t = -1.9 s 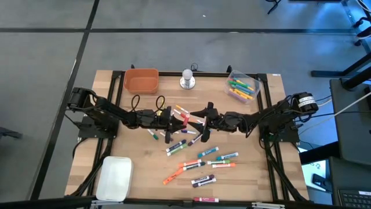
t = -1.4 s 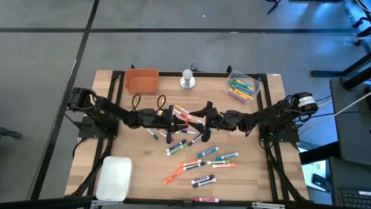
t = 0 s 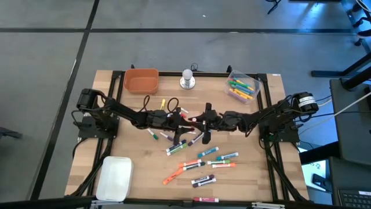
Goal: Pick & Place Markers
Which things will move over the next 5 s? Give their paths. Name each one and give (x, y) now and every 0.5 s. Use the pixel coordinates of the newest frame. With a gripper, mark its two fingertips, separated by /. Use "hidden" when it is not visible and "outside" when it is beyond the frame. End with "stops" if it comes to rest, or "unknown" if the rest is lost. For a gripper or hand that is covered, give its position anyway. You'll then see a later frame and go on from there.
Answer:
pink highlighter: (194, 120) hidden hidden hidden hidden (234, 89) stops
teal dry-erase marker: (227, 156) (227, 156) (227, 156) (227, 156) (227, 156) hidden hidden hidden hidden (201, 134) (202, 130)
turquoise dry-erase marker: (208, 152) (208, 152) (208, 152) (208, 152) (208, 152) (208, 152) (208, 152) (208, 152) (205, 150) (195, 143) (197, 146)
robot's left gripper: (195, 128)/(195, 131) (187, 125)/(188, 131) (186, 125)/(187, 131) (186, 125)/(187, 131) (183, 124)/(185, 129) (183, 124)/(185, 130) (184, 124)/(185, 130) (184, 124)/(185, 130) (191, 127)/(192, 133) (197, 128)/(197, 135) (202, 125)/(200, 135)
robot's right gripper: (188, 120)/(189, 117) (196, 103)/(197, 100) (226, 83)/(228, 81) (236, 84)/(240, 78) (216, 101)/(221, 95) (214, 148)/(215, 142) (227, 160)/(227, 156) (232, 155)/(232, 151) (224, 146)/(224, 143) (204, 137)/(205, 134) (202, 134)/(202, 131)

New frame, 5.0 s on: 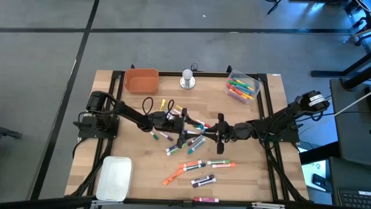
teal dry-erase marker: (202, 130) (202, 130) (201, 126) hidden hidden hidden (143, 80) stops
robot's left gripper: (202, 125)/(200, 135) (207, 128)/(206, 133) (204, 125)/(204, 128) (168, 99)/(169, 101) (150, 81)/(151, 83) (144, 75)/(147, 81) (177, 90)/(178, 96) (198, 126)/(199, 133) (192, 134)/(194, 140) (190, 134)/(191, 136) (172, 100)/(172, 103)
robot's right gripper: (202, 134)/(202, 131) (202, 135)/(203, 132) (203, 135)/(204, 128) (204, 130)/(208, 121) stops

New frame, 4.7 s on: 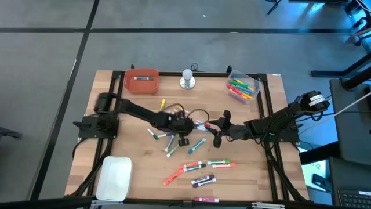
light green dry-erase marker: (174, 149) (175, 149) (175, 149) (175, 149) (175, 149) (175, 149) (174, 147) hidden hidden hidden (145, 89)
robot's left gripper: (189, 129)/(190, 131) (153, 84)/(154, 86) (140, 80)/(141, 82) (142, 73)/(145, 79) (184, 126)/(185, 132) (180, 142)/(182, 148) (178, 144)/(179, 147) (182, 129)/(183, 131) (160, 88)/(161, 90) (149, 76)/(149, 78) (143, 78)/(145, 81)
robot's right gripper: (205, 128)/(208, 123) (206, 128)/(209, 123) (207, 128)/(209, 123) (207, 128)/(209, 123) (211, 129)/(213, 124) (211, 129)/(213, 123) (211, 129)/(213, 123) (212, 129)/(214, 123) (212, 129)/(214, 123) (212, 128)/(215, 123) (213, 126)/(215, 121)

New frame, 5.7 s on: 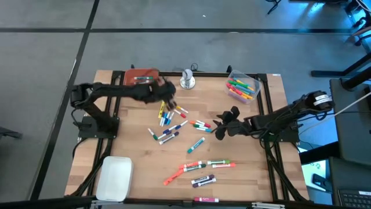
navy dry-erase marker: (169, 138) (170, 140) (170, 141) (170, 141) hidden hidden hidden hidden (141, 87) hidden (142, 87)
robot's left gripper: (170, 92)/(172, 95) (178, 125)/(179, 129) (179, 137)/(181, 140) (178, 138)/(178, 140) (168, 108)/(168, 110) (155, 80)/(155, 82) (151, 75)/(152, 77) (147, 77)/(148, 80) (149, 76)/(150, 80) (179, 106)/(180, 111) (199, 138)/(200, 143)
robot's right gripper: (213, 121)/(216, 116) (210, 124)/(213, 119) (207, 124)/(210, 120) (207, 124)/(210, 120) (207, 125)/(209, 120) (206, 126)/(209, 122) (207, 127)/(209, 122) (207, 126)/(209, 122) (206, 126)/(209, 121) (206, 128)/(208, 123) (201, 133)/(202, 128)

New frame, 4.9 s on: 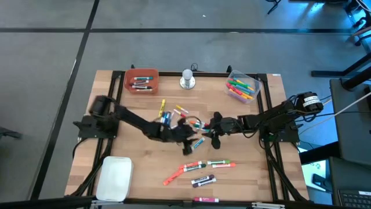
turquoise dry-erase marker: (196, 145) (195, 144) (194, 144) hidden hidden (141, 81) stops
robot's left gripper: (198, 134)/(199, 139) (195, 143)/(196, 148) (184, 133)/(184, 136) (151, 86)/(152, 88) (140, 82)/(141, 84) (140, 77)/(141, 81) (155, 95)/(158, 99) (173, 159)/(172, 165) (173, 170)/(174, 178) (175, 163)/(177, 170) (178, 156)/(179, 164)
robot's right gripper: (202, 135)/(203, 129) (206, 130)/(208, 125) (207, 130)/(209, 125) (207, 130)/(210, 125) (206, 131)/(208, 126) (206, 130)/(208, 125) (205, 134)/(207, 129) (206, 147)/(206, 141) (205, 151)/(206, 145) (205, 162)/(203, 156) (197, 168)/(195, 162)

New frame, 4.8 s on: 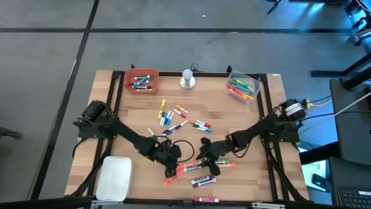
orange dry-erase marker: (189, 165) (187, 165) (186, 164) (187, 163) (187, 161) (187, 159) (186, 158) (186, 151) (186, 148) (188, 154) (188, 158)
robot's left gripper: (178, 157)/(179, 165) (178, 156)/(179, 163) (175, 154)/(177, 162) (177, 155)/(178, 163) (178, 153)/(180, 160) (179, 151)/(181, 159) (179, 147)/(181, 155) (177, 144)/(180, 152) (173, 145)/(174, 153) (181, 152)/(181, 159) (180, 157)/(180, 160)
robot's right gripper: (198, 166)/(197, 160) (195, 166)/(194, 160) (194, 165)/(193, 159) (196, 158)/(196, 153) (198, 157)/(198, 153) (197, 155)/(196, 151) (197, 154)/(197, 151) (196, 153)/(196, 150) (195, 147)/(196, 144) (194, 160)/(194, 157) (195, 160)/(194, 157)

